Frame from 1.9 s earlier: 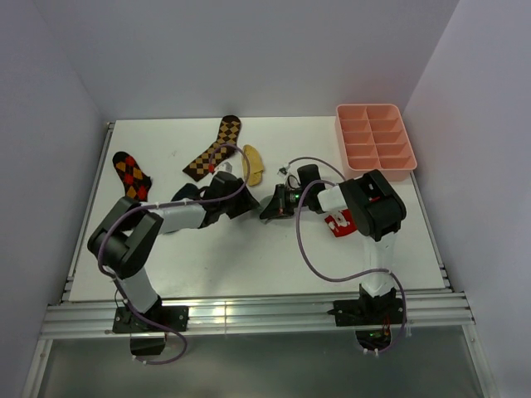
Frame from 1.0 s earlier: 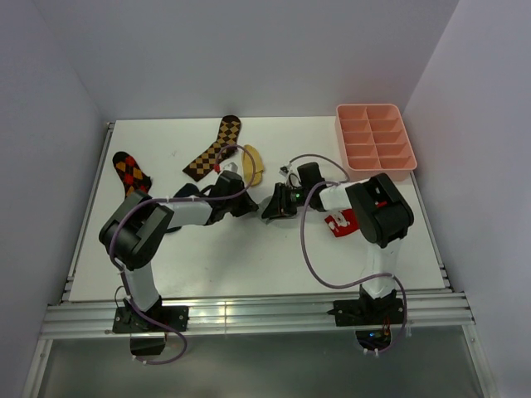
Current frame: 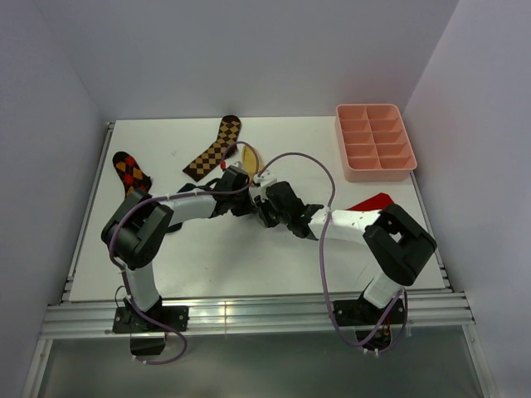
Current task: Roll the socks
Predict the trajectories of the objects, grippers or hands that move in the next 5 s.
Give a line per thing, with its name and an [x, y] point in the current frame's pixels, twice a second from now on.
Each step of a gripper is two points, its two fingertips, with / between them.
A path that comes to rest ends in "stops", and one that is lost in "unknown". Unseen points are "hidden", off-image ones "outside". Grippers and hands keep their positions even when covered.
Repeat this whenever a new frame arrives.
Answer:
robot's left gripper: [256, 211]/[257, 210] [255, 211]/[256, 210] [257, 210]/[258, 210] [257, 210]/[258, 210] [257, 210]/[258, 210] [250, 210]/[264, 203] [258, 207]/[268, 203] [267, 204]/[267, 204] [267, 203]/[267, 203] [265, 202]/[265, 202] [254, 202]/[263, 198]
robot's right gripper: [260, 215]/[263, 213] [256, 219]/[261, 216] [261, 220]/[268, 215] [259, 222]/[266, 217] [260, 222]/[265, 218] [263, 220]/[263, 220] [266, 221]/[266, 221] [266, 221]/[266, 221] [271, 221]/[271, 221] stops

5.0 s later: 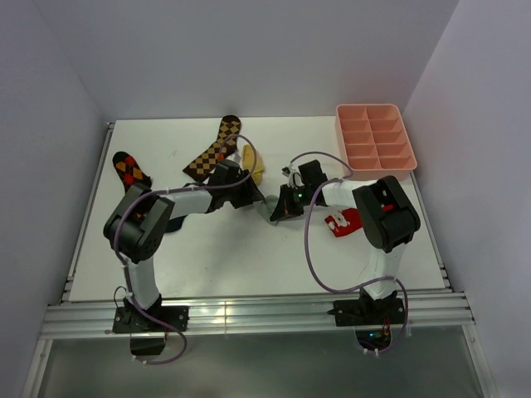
robot's left gripper: [252, 201]/[263, 197] [245, 208]/[257, 201] [253, 215]/[264, 208] [257, 212]/[267, 206] [262, 209]/[263, 209] [263, 210]/[263, 210] [261, 211]/[261, 211] [259, 210]/[259, 210] [248, 209]/[258, 205] [237, 210]/[250, 204] [243, 216]/[254, 210]
robot's right gripper: [272, 220]/[272, 220] [272, 220]/[272, 220] [272, 220]/[272, 220] [272, 220]/[272, 220] [273, 219]/[273, 219] [269, 215]/[275, 212] [263, 218]/[269, 213] [260, 222]/[267, 217] [260, 217]/[260, 217] [259, 220]/[259, 220] [259, 223]/[259, 223]

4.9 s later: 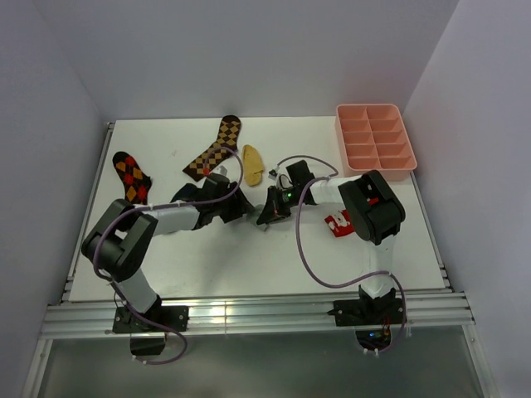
robot's left gripper: [242, 215]/[254, 209] [251, 215]/[254, 213] [255, 213]/[255, 213] [254, 213]/[255, 213] [255, 213]/[256, 213] [249, 213]/[258, 210] [239, 216]/[253, 209] [244, 211]/[257, 204] [250, 211]/[252, 210] [247, 213]/[252, 210] [244, 218]/[256, 211]

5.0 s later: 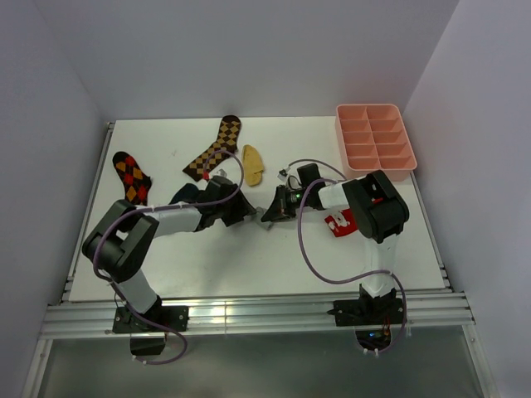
robot's left gripper: [243, 218]/[255, 211] [247, 218]/[260, 208] [258, 212]/[258, 212] [258, 212]/[258, 212] [257, 213]/[257, 213] [258, 213]/[258, 212] [250, 213]/[259, 208] [241, 214]/[254, 207] [245, 212]/[257, 206] [249, 213]/[258, 207] [254, 210]/[256, 209]
robot's right gripper: [263, 220]/[263, 220] [264, 220]/[264, 220] [266, 219]/[266, 219] [265, 214]/[274, 212] [261, 223]/[270, 217] [260, 225]/[268, 219] [263, 219]/[263, 219] stops

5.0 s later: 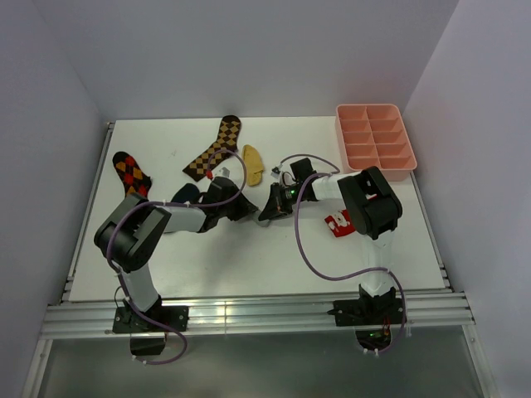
grey sock: [263, 218] [264, 217] [264, 217] [261, 217] [258, 216] [255, 215] [269, 210] [294, 192] [363, 160] [390, 160] [392, 163]
robot's left gripper: [254, 210]/[256, 209] [256, 209]/[256, 209] [257, 210]/[257, 210] [257, 210]/[257, 210] [257, 210]/[257, 210] [254, 208]/[255, 208] [230, 201]/[244, 190] [193, 180]/[212, 167] [130, 171]/[158, 154] [110, 186]/[140, 167] [111, 185]/[140, 167]
robot's right gripper: [261, 220]/[261, 220] [262, 217]/[267, 217] [262, 216]/[273, 211] [254, 221]/[266, 212] [256, 221]/[264, 215] [255, 218]/[261, 214] [270, 216]/[275, 213] [297, 194]/[301, 194] [362, 154]/[367, 156] [392, 155]/[396, 158] [398, 161]/[401, 163]

